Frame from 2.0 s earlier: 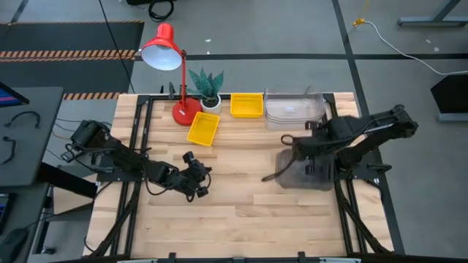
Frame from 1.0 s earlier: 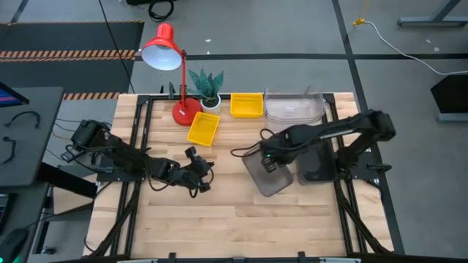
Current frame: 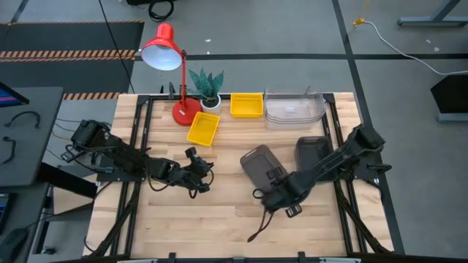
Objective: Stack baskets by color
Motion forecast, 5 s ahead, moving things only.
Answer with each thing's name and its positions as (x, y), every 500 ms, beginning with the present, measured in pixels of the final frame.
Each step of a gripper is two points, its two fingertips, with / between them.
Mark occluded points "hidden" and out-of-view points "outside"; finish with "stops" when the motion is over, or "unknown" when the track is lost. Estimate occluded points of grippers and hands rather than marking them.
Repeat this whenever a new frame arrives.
gray translucent basket: (265, 169) (283, 159) (307, 153) (315, 157) (316, 161) stops
yellow plastic basket: (203, 129) (203, 129) (203, 129) (203, 129) (203, 129) (203, 129) (203, 129) (204, 129) (201, 129) (218, 118) (234, 108)
robot's left gripper: (213, 164)/(214, 165) (214, 164)/(214, 165) (214, 164)/(214, 165) (214, 164)/(214, 165) (214, 164)/(214, 165) (214, 163)/(214, 163) (207, 137)/(209, 140) (211, 129)/(218, 136) (212, 134)/(214, 136) (242, 140)/(242, 140) (246, 111)/(246, 111)
robot's right gripper: (280, 196)/(277, 189) (283, 185)/(283, 185) (309, 178)/(309, 178) (327, 180)/(327, 180) (324, 186)/(324, 180) (272, 198)/(272, 191) (262, 183)/(265, 177) (259, 186)/(262, 180) (263, 202)/(265, 196) (271, 218)/(272, 210) (270, 216)/(271, 209)

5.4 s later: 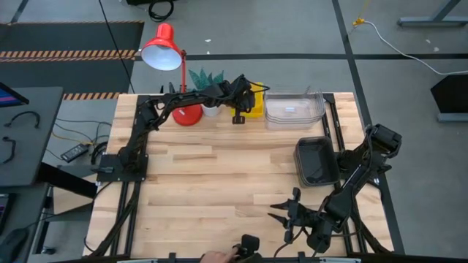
robot's left gripper: (249, 108)/(249, 108) (251, 106)/(251, 111) (245, 100)/(245, 106) (220, 127)/(220, 129) (190, 132)/(190, 133) (183, 140)/(183, 141) (182, 149)/(182, 149) stops
robot's right gripper: (268, 213)/(270, 206) (268, 215)/(270, 208) (268, 213)/(269, 206) (261, 185)/(261, 185) (291, 152)/(291, 152) (293, 157)/(293, 157) (292, 150)/(292, 150) stops

